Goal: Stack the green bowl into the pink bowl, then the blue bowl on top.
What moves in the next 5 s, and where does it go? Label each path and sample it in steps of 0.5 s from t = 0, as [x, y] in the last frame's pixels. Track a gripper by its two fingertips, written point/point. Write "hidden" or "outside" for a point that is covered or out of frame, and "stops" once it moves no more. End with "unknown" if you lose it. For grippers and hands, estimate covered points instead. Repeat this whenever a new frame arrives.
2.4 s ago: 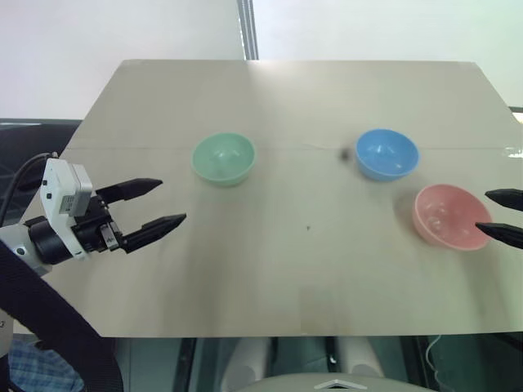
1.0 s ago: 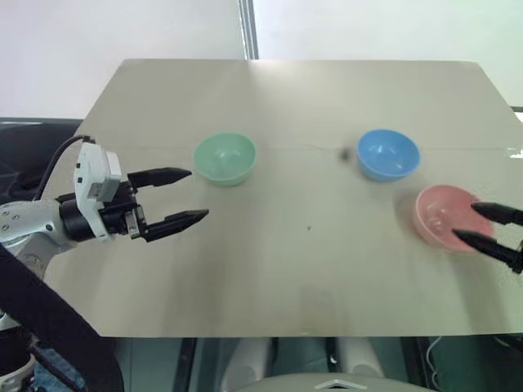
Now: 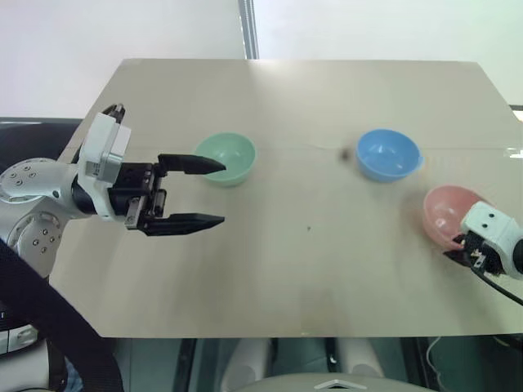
pink bowl: [459, 219] [429, 193] [355, 204] [313, 216] [317, 213] stops
green bowl: [224, 159] [224, 159] [224, 159] [223, 159] [220, 159] [219, 159] [219, 159] [219, 159] [225, 150] [264, 172] [312, 200]
left gripper: [226, 167]/[226, 219] [227, 169]/[226, 219] [229, 169]/[226, 217] [229, 170]/[225, 218] [227, 172]/[224, 219] [226, 171]/[225, 211] [224, 170]/[227, 200] [226, 172]/[229, 189] [227, 168]/[234, 180] [261, 182]/[258, 201] [304, 200]/[285, 229]
right gripper: [452, 239]/[443, 253] [417, 218]/[410, 225] [349, 226]/[349, 235] [322, 218]/[328, 247] [335, 196]/[338, 233] [360, 182]/[359, 219] [388, 171]/[383, 205] [412, 164]/[404, 196] [413, 164]/[405, 196] stops

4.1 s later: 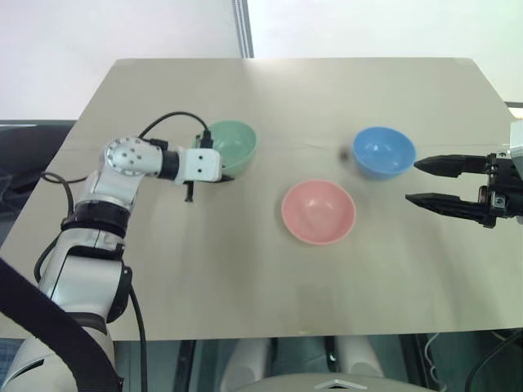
pink bowl: [318, 212] [318, 212] [318, 212] [318, 212] [318, 212] [316, 212] [309, 212] [308, 212] [305, 212] [307, 211] [310, 209]
green bowl: [226, 149] [274, 177] [321, 206] [319, 207] [319, 207] [317, 207] [310, 207] [308, 207] [305, 207] [307, 205] [310, 204]
blue bowl: [383, 153] [383, 153] [383, 153] [383, 153] [382, 152] [376, 147] [362, 138] [359, 140] [348, 130] [330, 130] [323, 165]
left gripper: [227, 167]/[235, 179] [270, 186]/[263, 207] [313, 204]/[291, 234] [279, 140]/[272, 188] [187, 164]/[197, 197] [180, 159]/[192, 194] [185, 158]/[196, 194] [188, 158]/[199, 194] [192, 160]/[202, 196] [194, 162]/[203, 197] [196, 163]/[205, 197]
right gripper: [413, 164]/[405, 196] [415, 166]/[406, 197] [416, 167]/[407, 198] [418, 168]/[408, 198] [411, 172]/[402, 200] [389, 165]/[382, 190] [369, 151]/[365, 179] [361, 154]/[361, 170] [346, 150]/[343, 161] [338, 146]/[329, 165] [338, 166]/[334, 195]

